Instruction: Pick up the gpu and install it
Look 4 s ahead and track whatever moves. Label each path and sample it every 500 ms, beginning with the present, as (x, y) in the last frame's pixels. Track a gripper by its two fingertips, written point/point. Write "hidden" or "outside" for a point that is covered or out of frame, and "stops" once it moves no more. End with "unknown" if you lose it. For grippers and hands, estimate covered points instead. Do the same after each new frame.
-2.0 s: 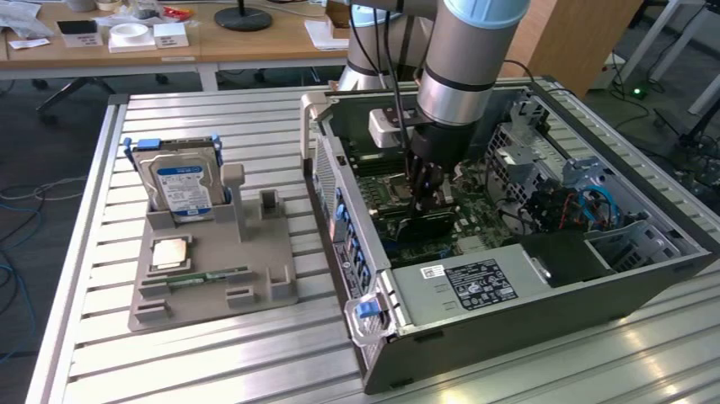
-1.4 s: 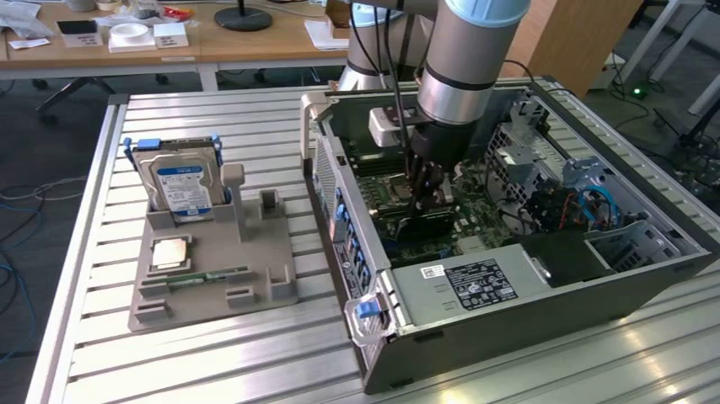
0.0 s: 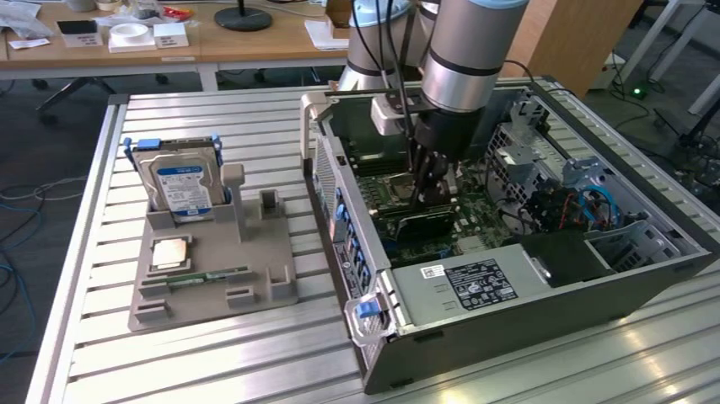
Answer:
gripper: (418, 207)/(418, 207) (418, 205)/(418, 206) (418, 205)/(418, 206) (418, 205)/(418, 205) (419, 201)/(419, 201) (421, 193)/(422, 194) (424, 184)/(424, 185) stops

